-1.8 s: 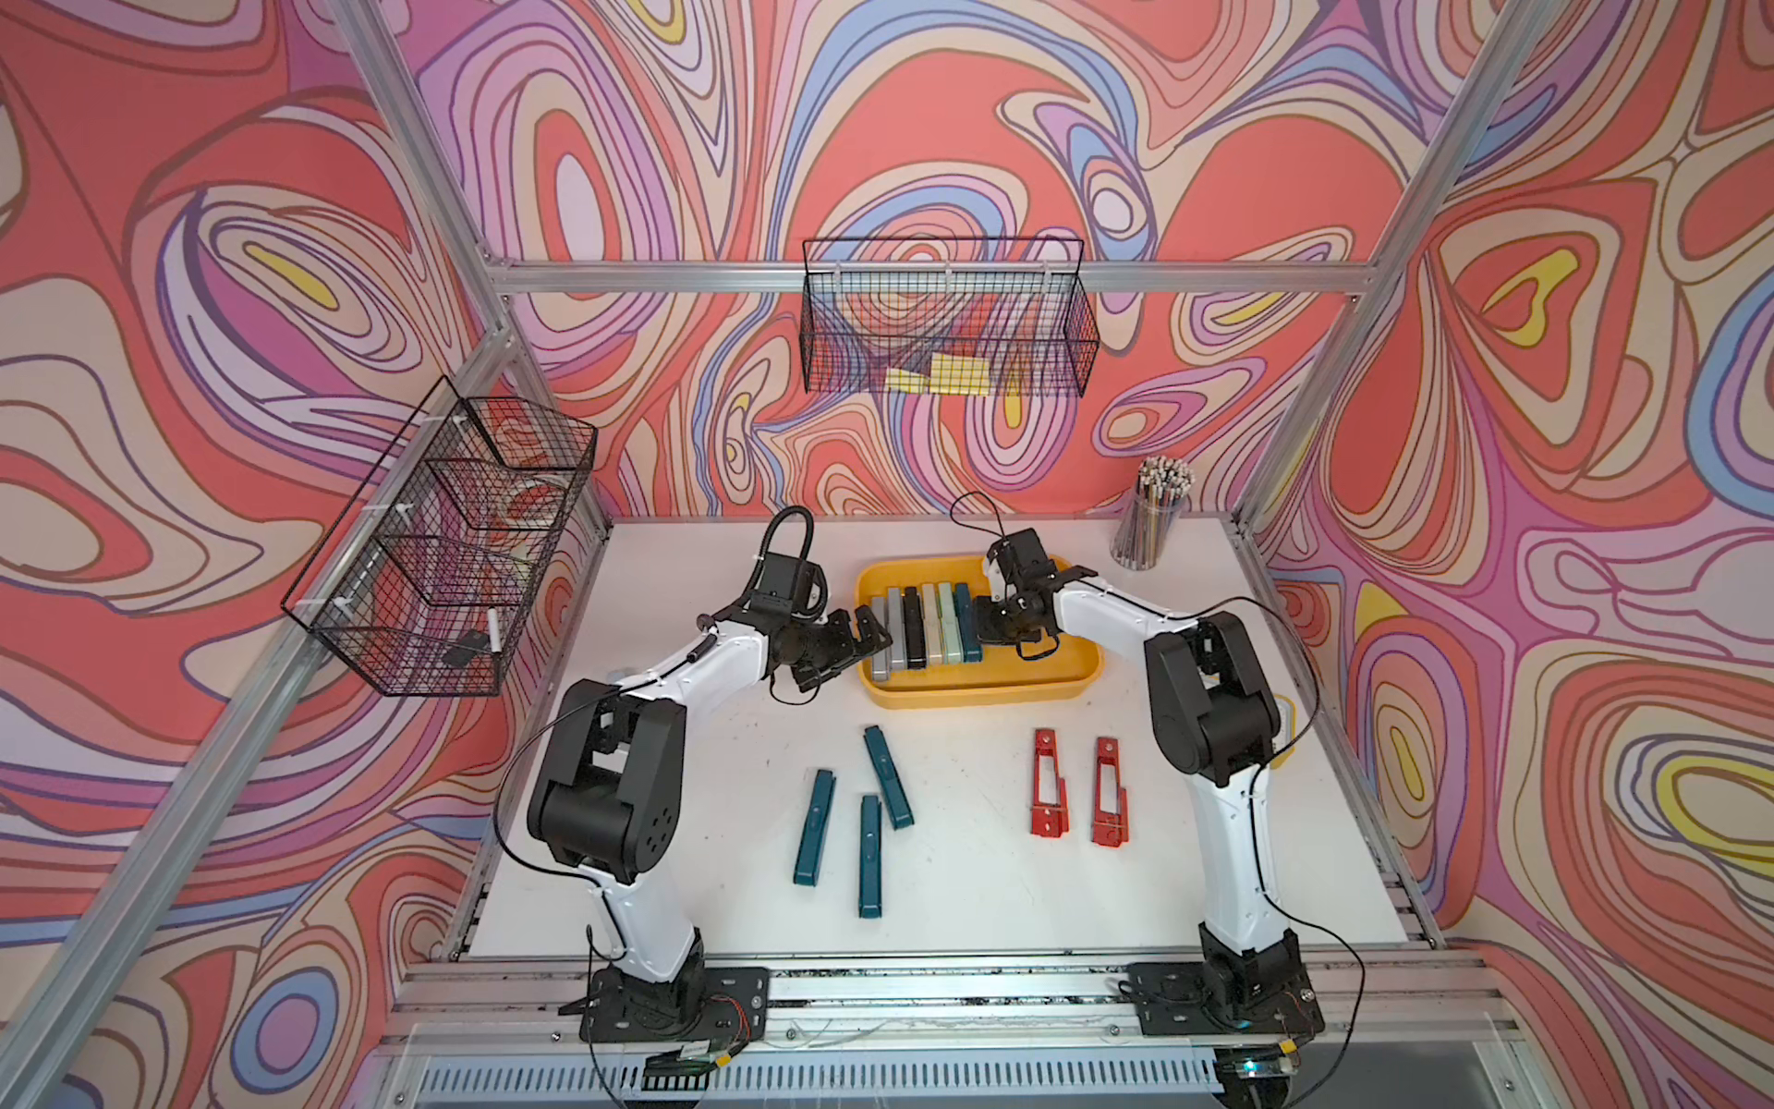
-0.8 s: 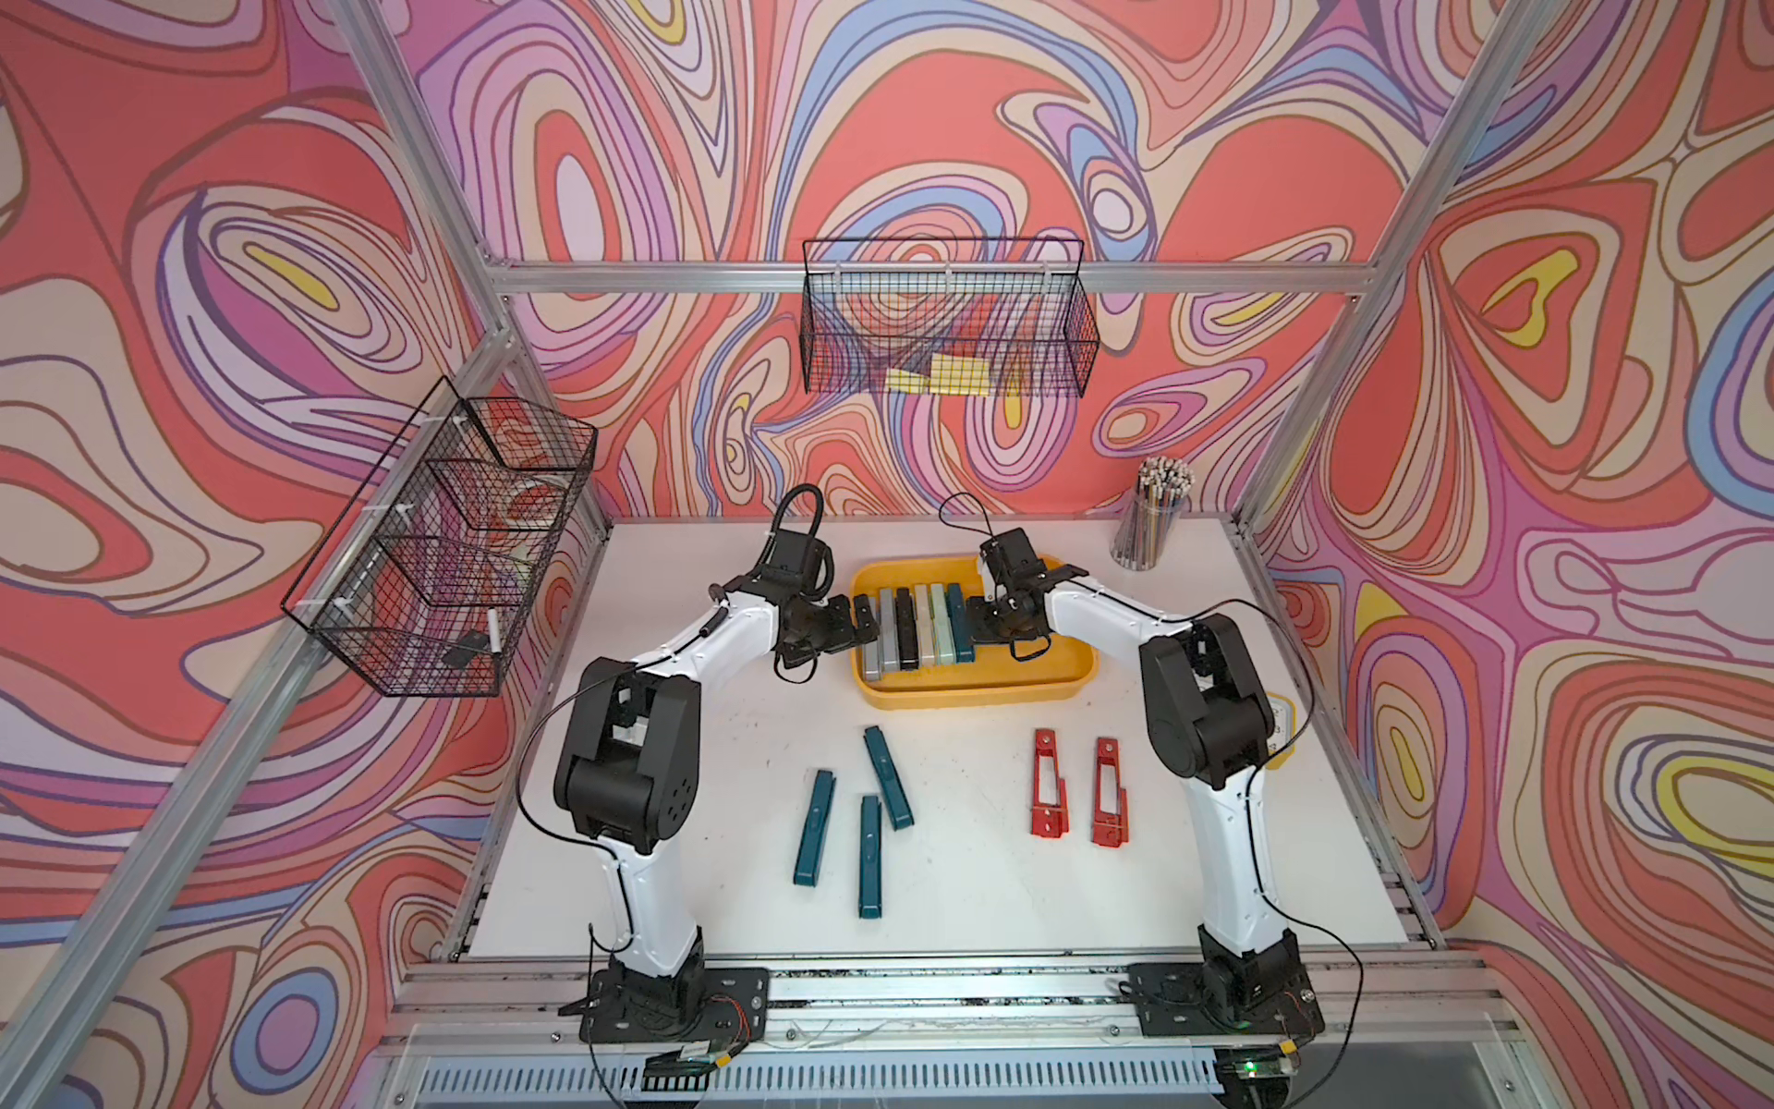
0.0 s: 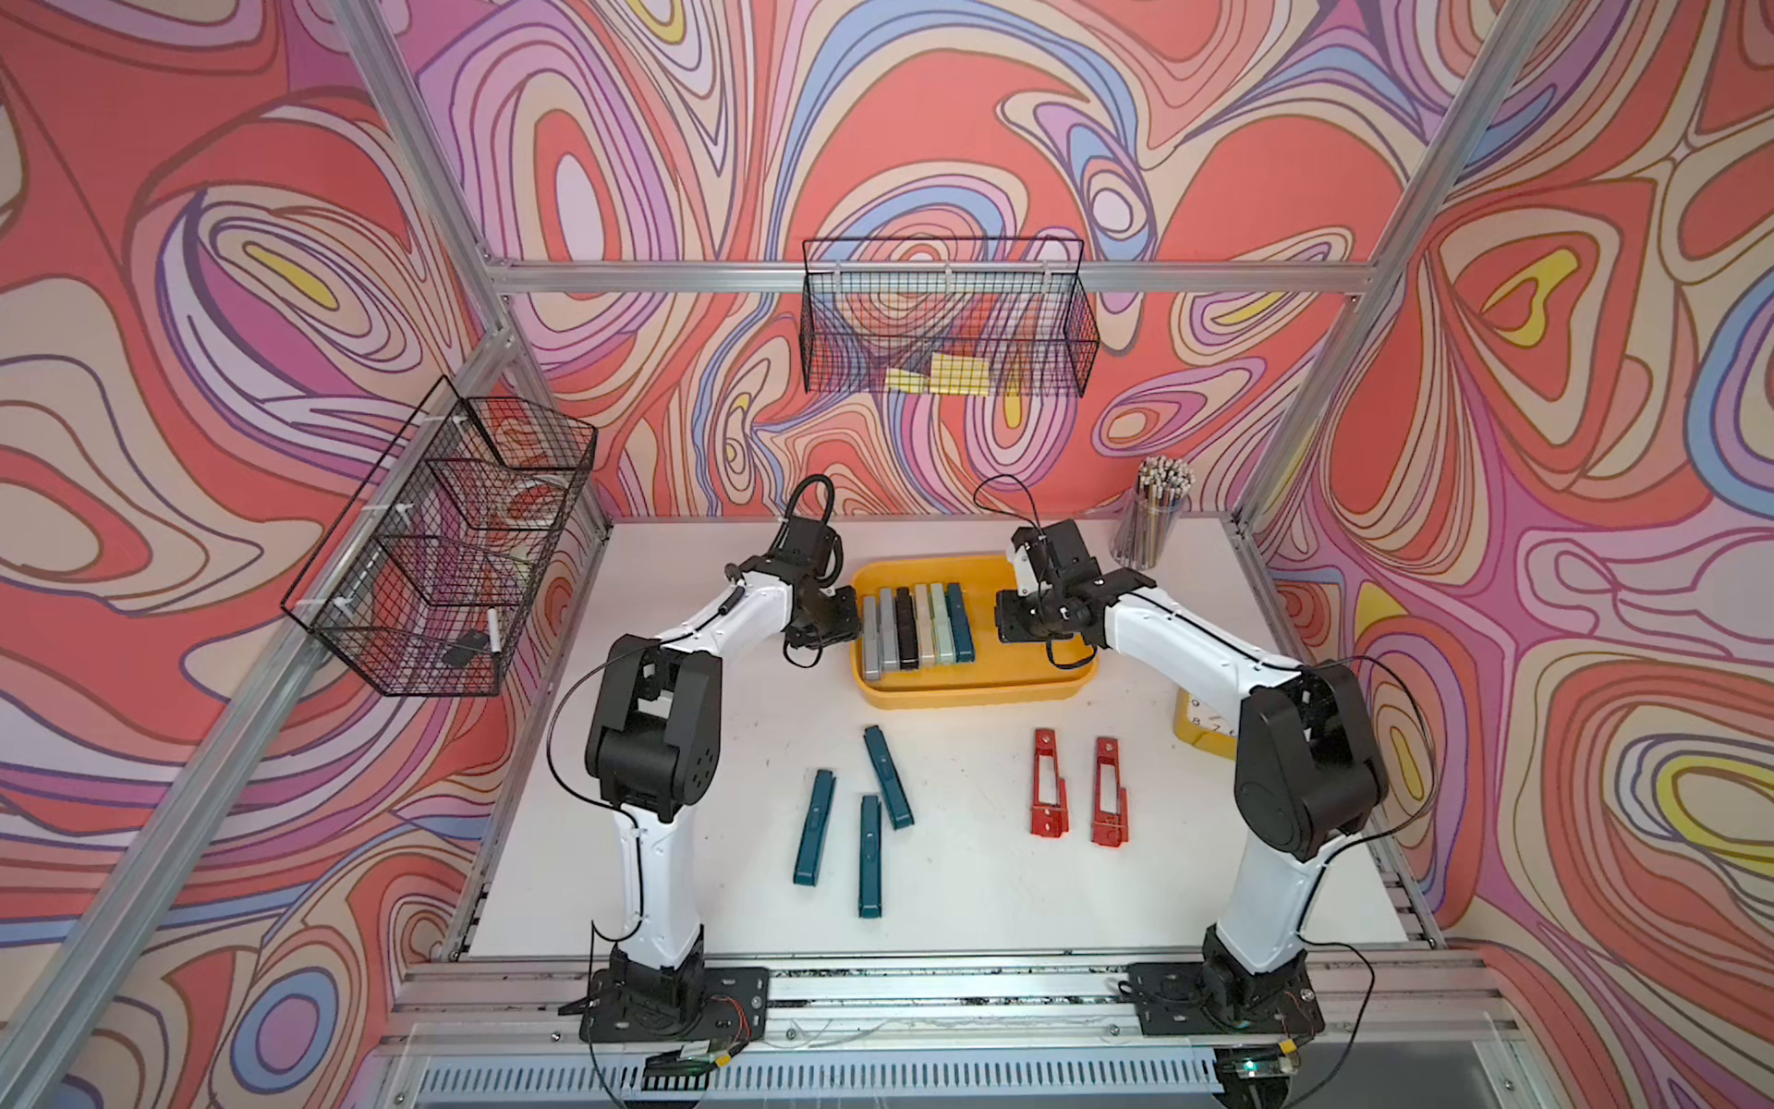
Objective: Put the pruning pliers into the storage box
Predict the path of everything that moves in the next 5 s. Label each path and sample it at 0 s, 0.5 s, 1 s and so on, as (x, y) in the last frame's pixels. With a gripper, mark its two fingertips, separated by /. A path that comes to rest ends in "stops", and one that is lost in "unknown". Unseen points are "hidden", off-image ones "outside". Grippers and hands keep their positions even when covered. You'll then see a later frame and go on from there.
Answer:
yellow storage box: (973, 629) (973, 629) (969, 629) (958, 629) (933, 631) (909, 637) stops
robot's left gripper: (844, 629)/(859, 625) (851, 625)/(858, 623) (850, 624)/(854, 623) (844, 623)/(849, 622) (810, 631)/(814, 630) (783, 650)/(788, 649) (750, 659)/(784, 646) (727, 655)/(788, 631) (721, 667)/(784, 644) stops
robot's right gripper: (997, 622)/(1004, 622) (994, 640)/(1004, 640) (993, 636)/(1002, 637) (992, 645)/(1001, 645) (960, 668)/(969, 668) (910, 742)/(923, 740) (880, 789)/(900, 784) (890, 807)/(912, 801) stops

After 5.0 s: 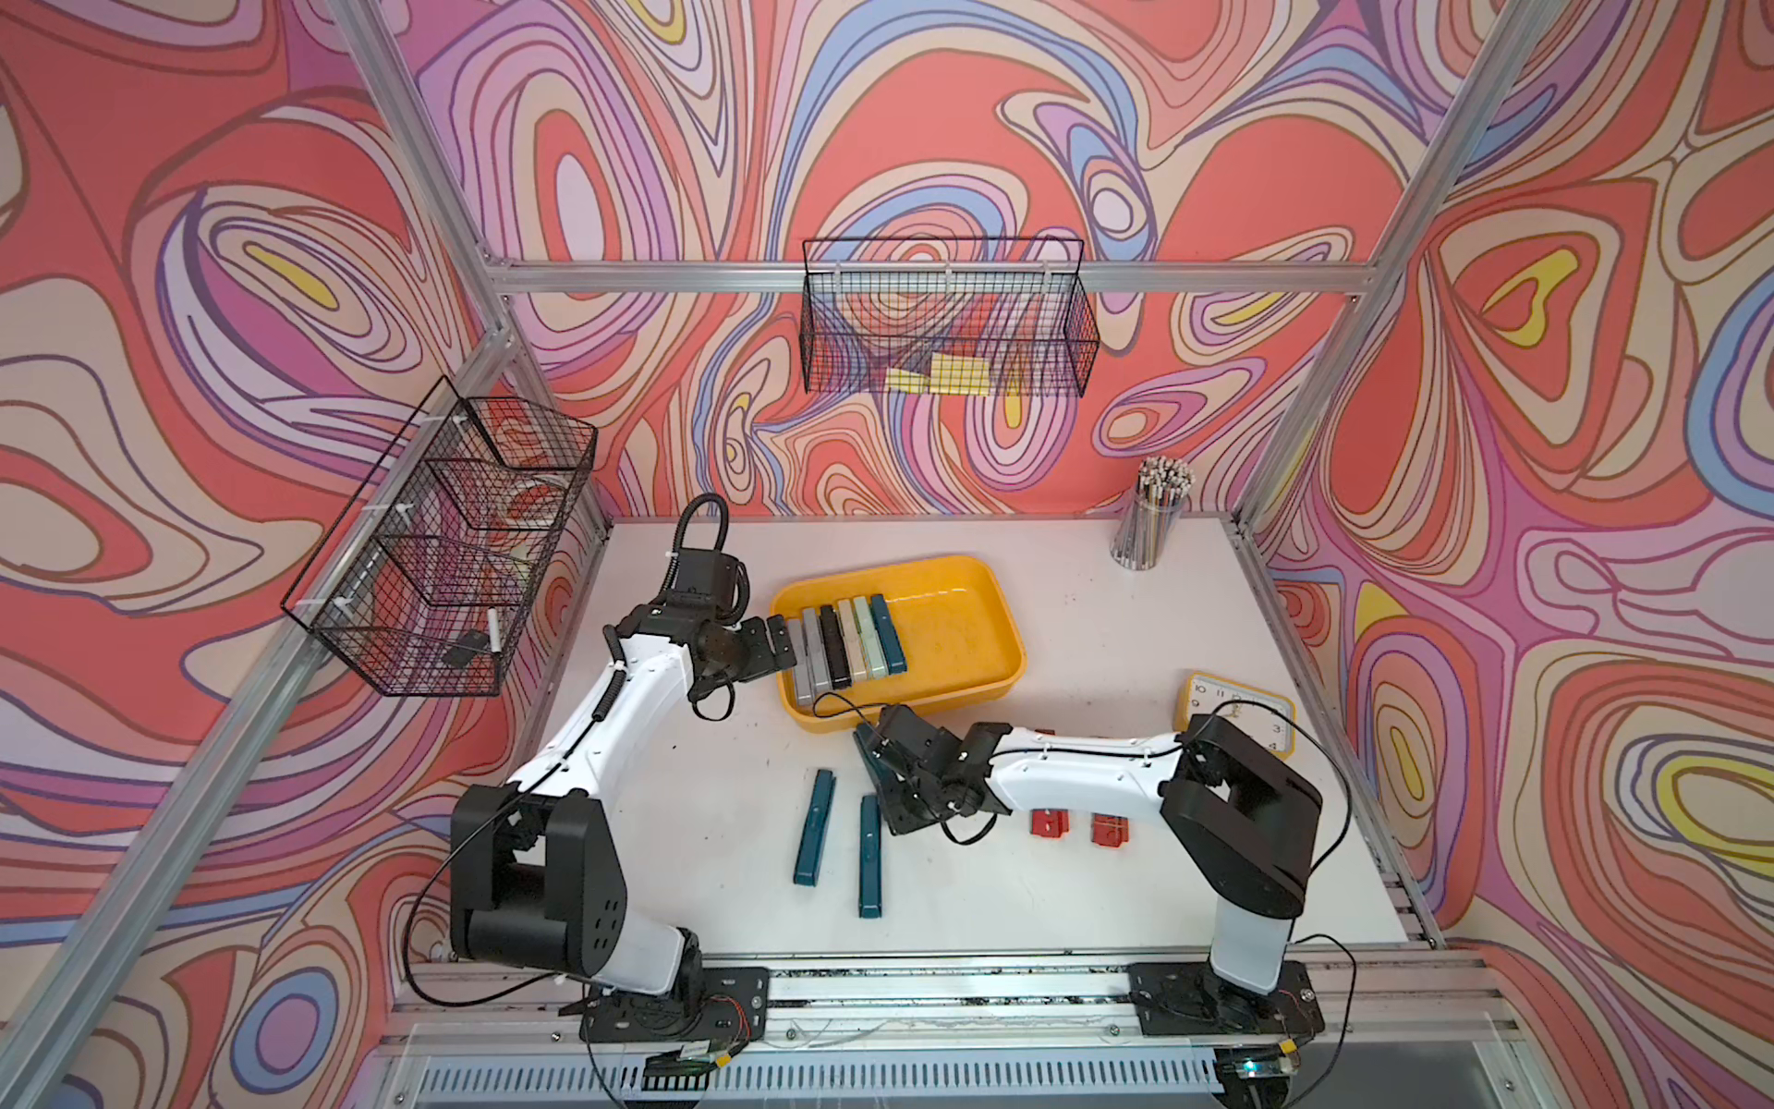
teal pruning pliers: (882, 776) (908, 786) (931, 779) (929, 737) (940, 680) (936, 642) (934, 627) (925, 627) stops
robot's right gripper: (888, 814)/(906, 808) (915, 829)/(934, 823) (942, 831)/(962, 826) (939, 792)/(960, 786) (938, 728)/(958, 723) (938, 667)/(956, 663) (937, 661)/(954, 658) (927, 659)/(943, 656) stops

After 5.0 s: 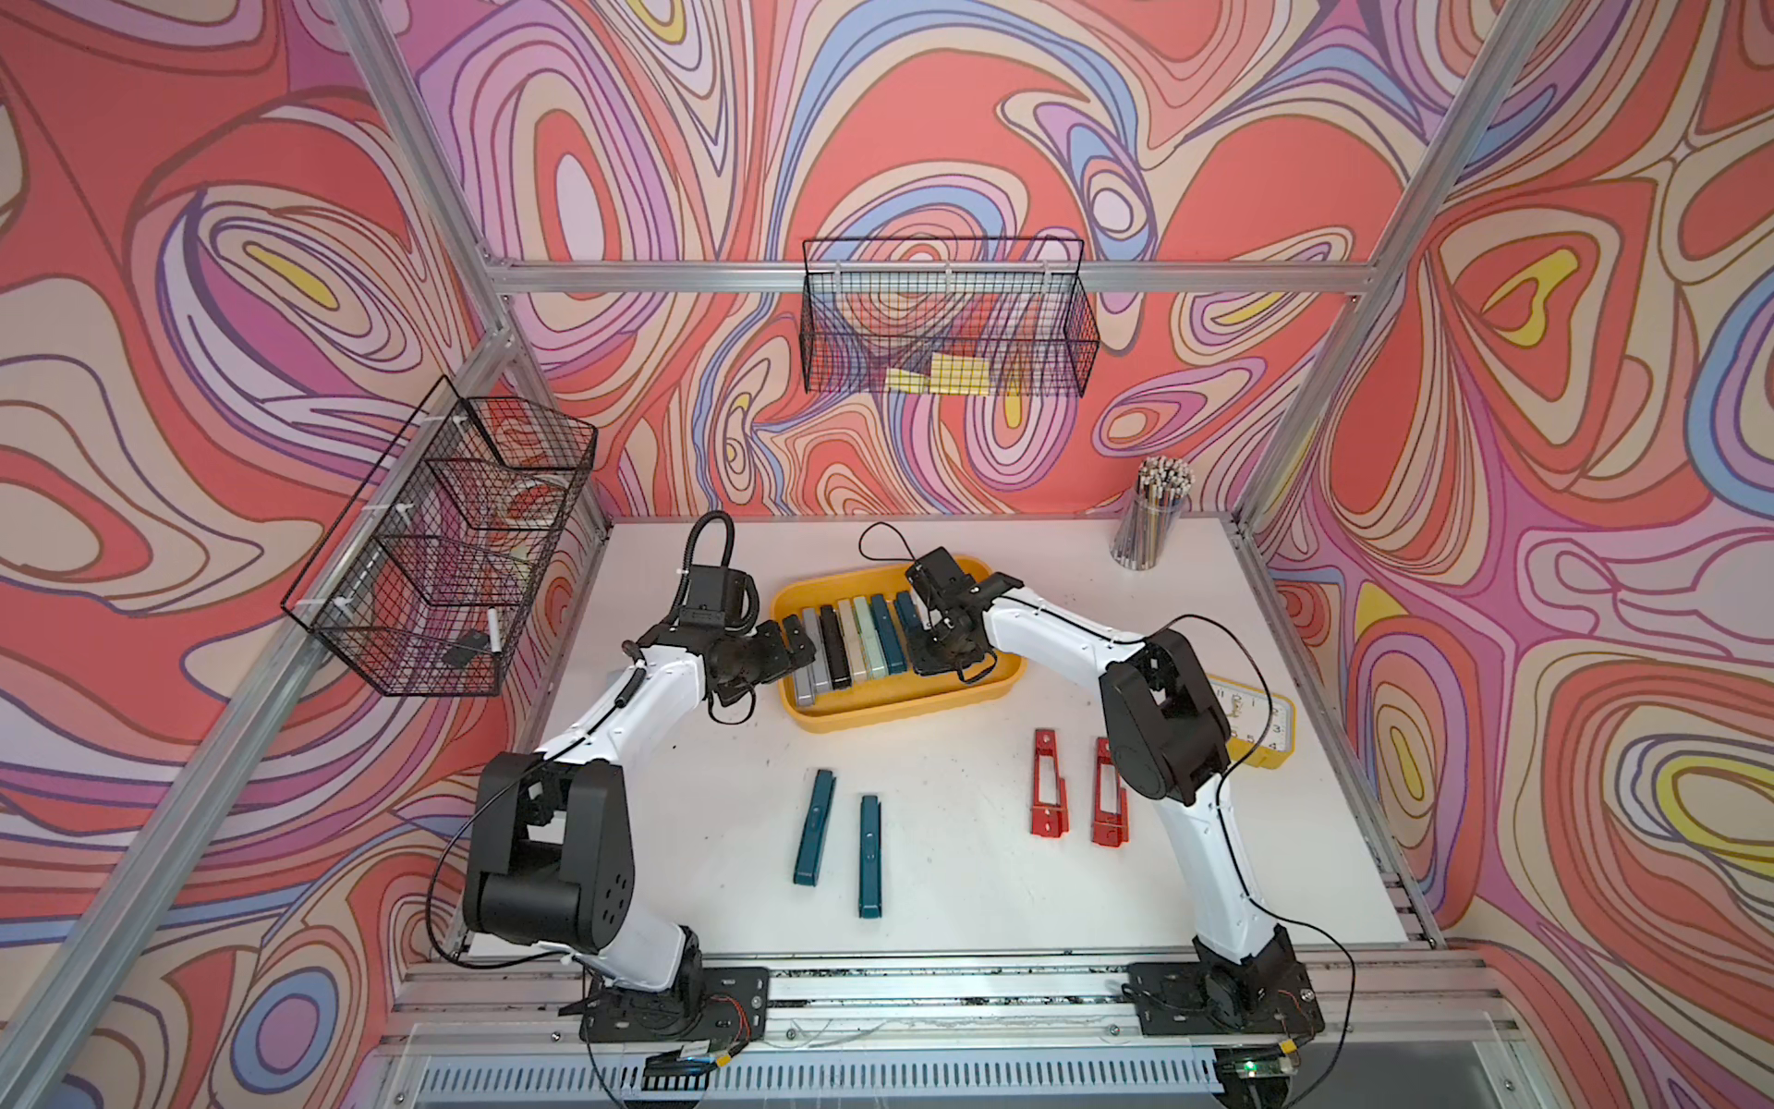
robot's left gripper: (758, 673)/(812, 644) (759, 673)/(812, 644) (759, 673)/(812, 644) (759, 675)/(813, 646) (759, 676)/(812, 647) (763, 669)/(816, 640) (766, 668)/(818, 639) (769, 669)/(820, 639) (773, 657)/(823, 627) (782, 644)/(831, 615) (761, 667)/(816, 639)
robot's right gripper: (918, 664)/(934, 661) (917, 665)/(933, 662) (911, 664)/(933, 661) (916, 664)/(942, 660) (927, 621)/(928, 620) (944, 624)/(944, 624) (928, 631)/(928, 631) (921, 633)/(922, 633) (917, 640)/(918, 640) (922, 642)/(922, 641) (941, 642)/(966, 640)

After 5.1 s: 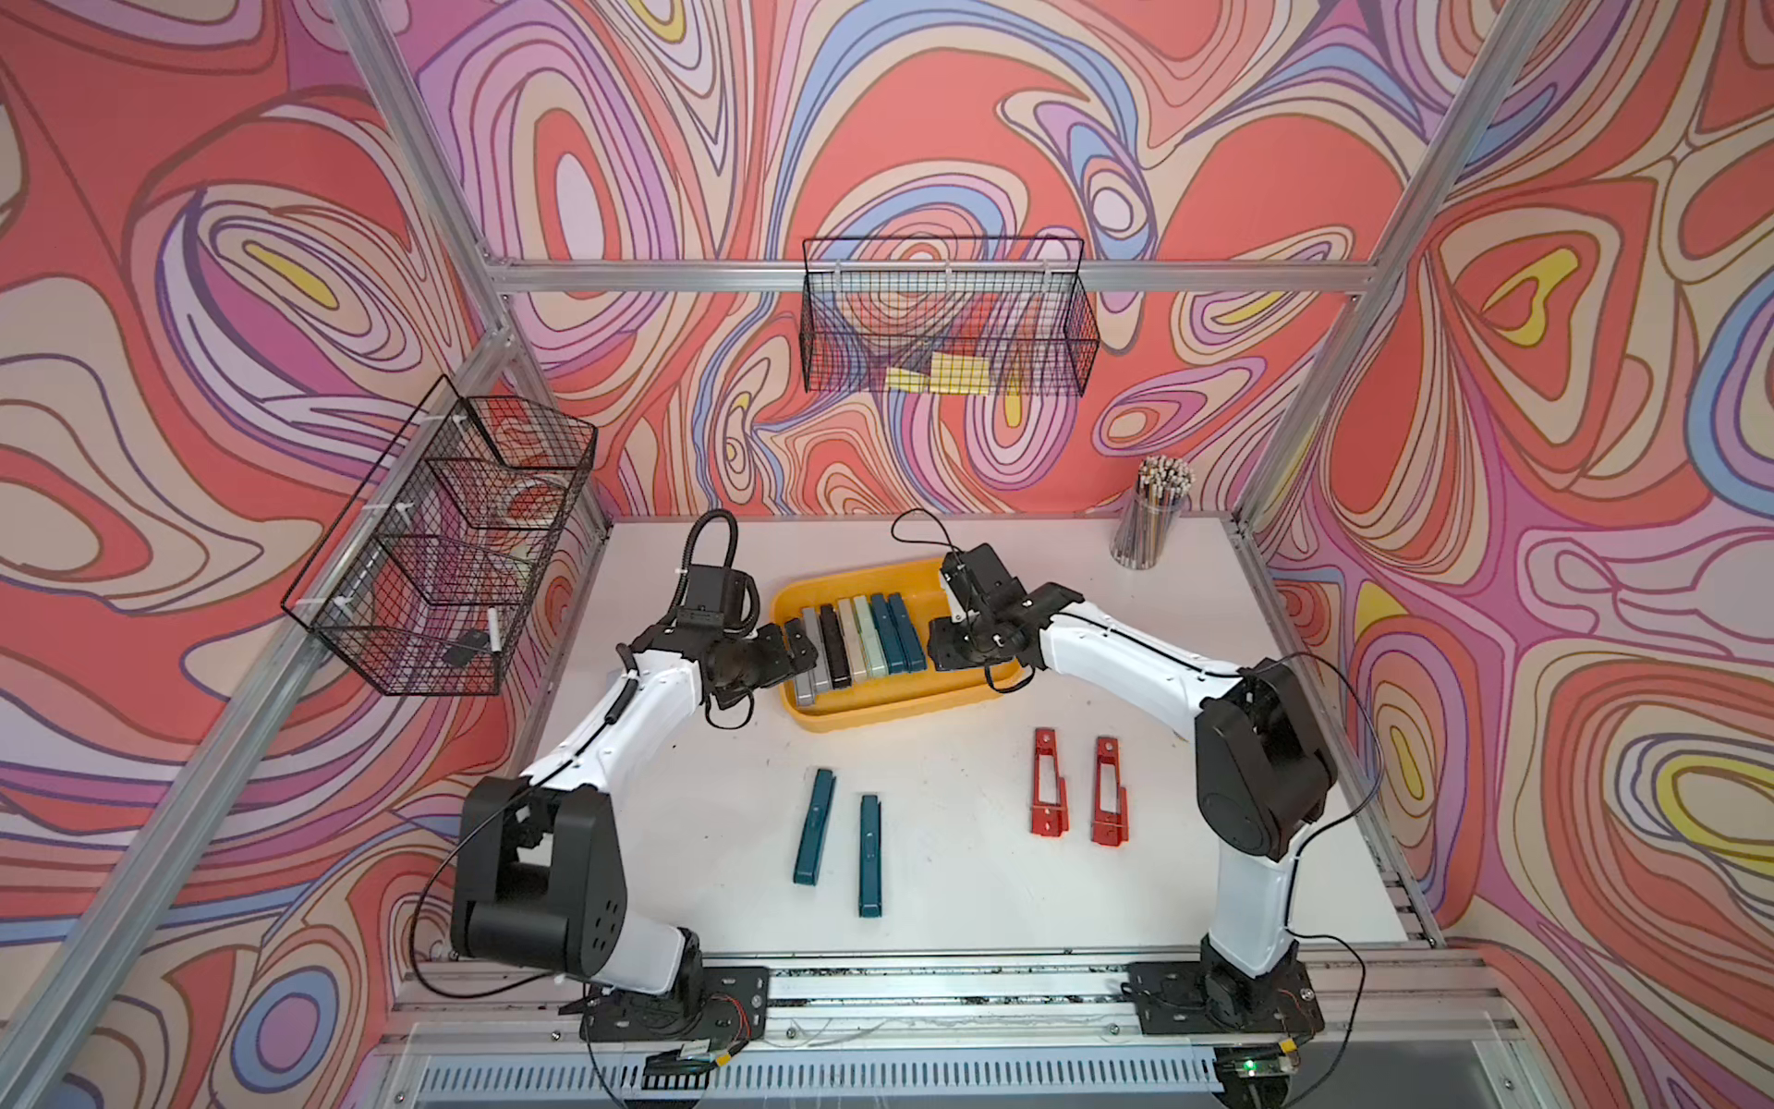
teal pruning pliers: (870, 854) (870, 854) (870, 854) (870, 854) (870, 854) (868, 853) (868, 851) (906, 854) (937, 846) stops
robot's left gripper: (759, 677)/(815, 650) (764, 757)/(820, 731) (752, 819)/(811, 789) (738, 842)/(801, 811) (725, 848)/(790, 818) (724, 847)/(790, 818) (724, 845)/(790, 816) (729, 824)/(793, 794) (740, 809)/(802, 777) stops
robot's right gripper: (929, 652)/(957, 649) (907, 741)/(938, 736) (858, 855)/(895, 846) (853, 879)/(893, 872) (857, 876)/(886, 872) (851, 873)/(880, 868) (856, 866)/(874, 863) (912, 872)/(930, 869) (944, 859)/(963, 857) stops

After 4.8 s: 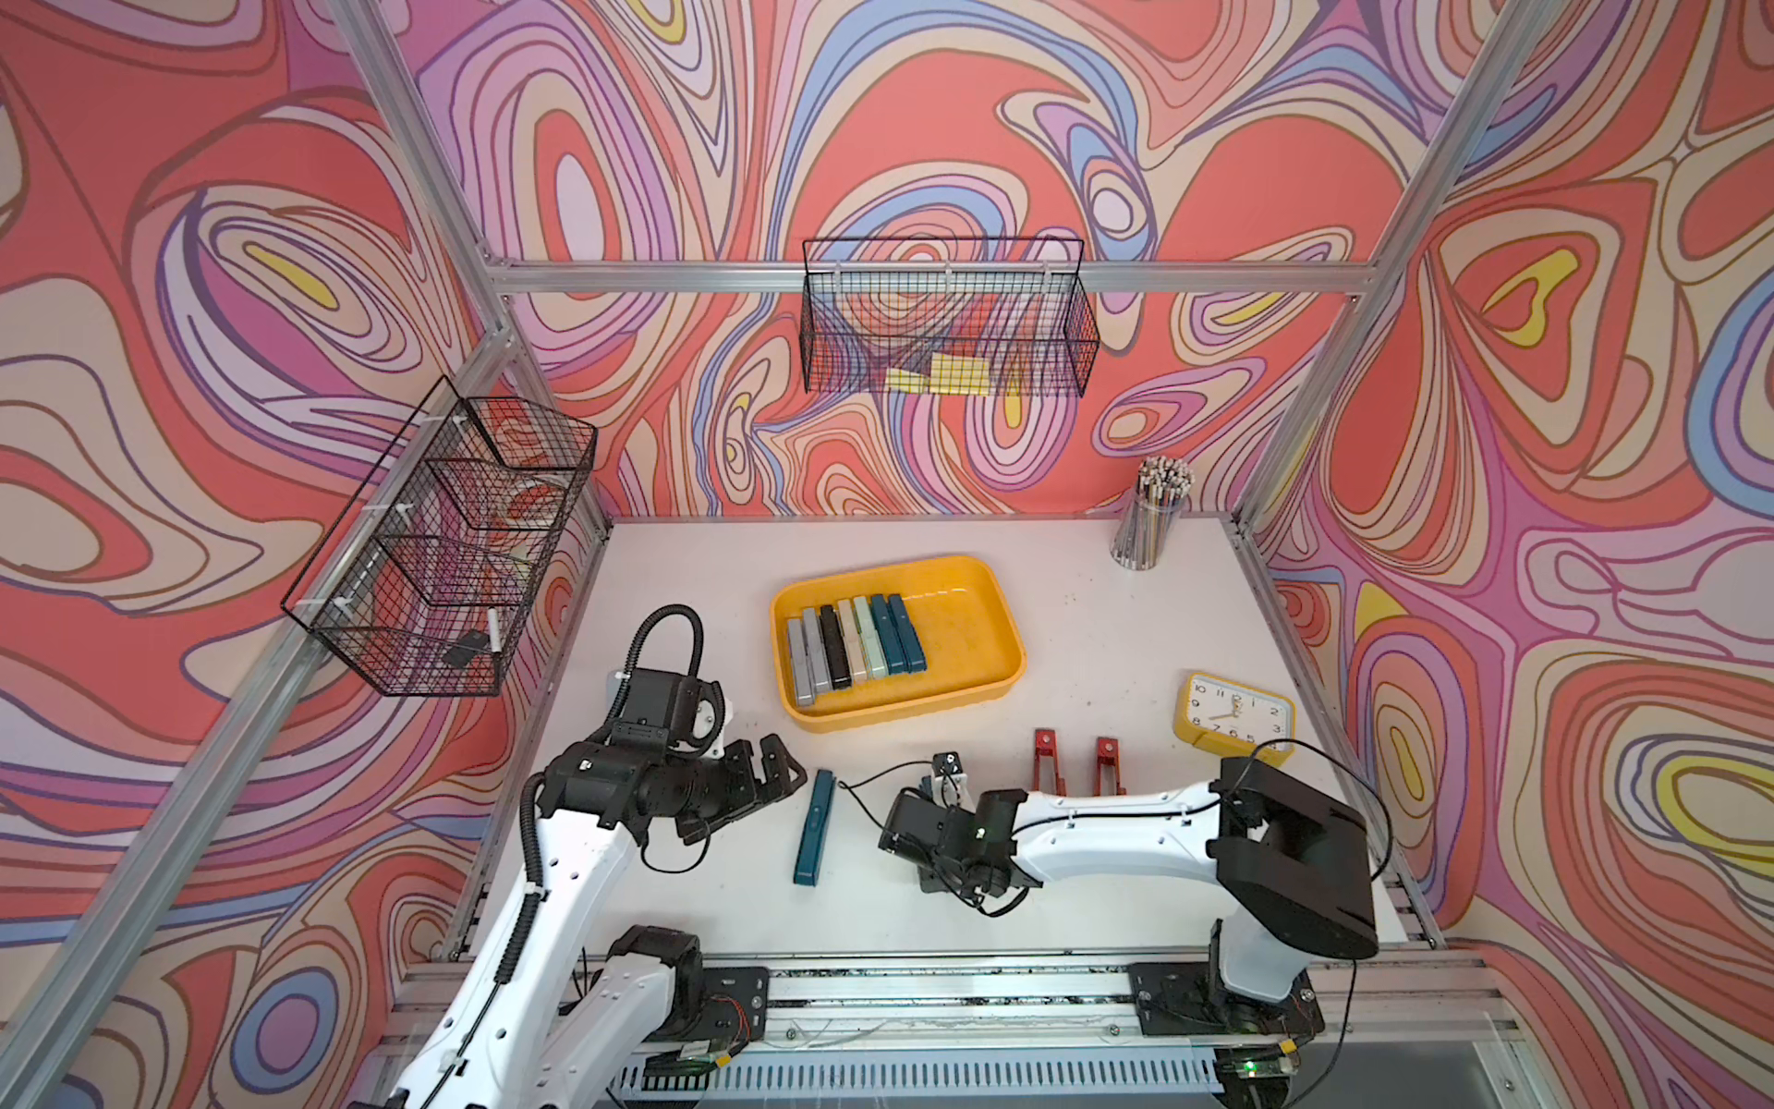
teal pruning pliers: (929, 835) (935, 832) (970, 694) (965, 613) (953, 599) (951, 605) (948, 611) (943, 620) stops
robot's left gripper: (743, 804)/(804, 773) (745, 803)/(805, 770) (766, 743)/(821, 708) (766, 676)/(821, 641) (758, 664)/(814, 631) (759, 665)/(813, 632) (761, 665)/(814, 632) (766, 663)/(818, 631) stops
robot's right gripper: (935, 857)/(962, 853) (947, 858)/(966, 855) (967, 721)/(987, 720) (960, 626)/(977, 625) (946, 620)/(961, 618) (946, 627)/(962, 625) (945, 630)/(960, 628) (939, 645)/(953, 644) stops

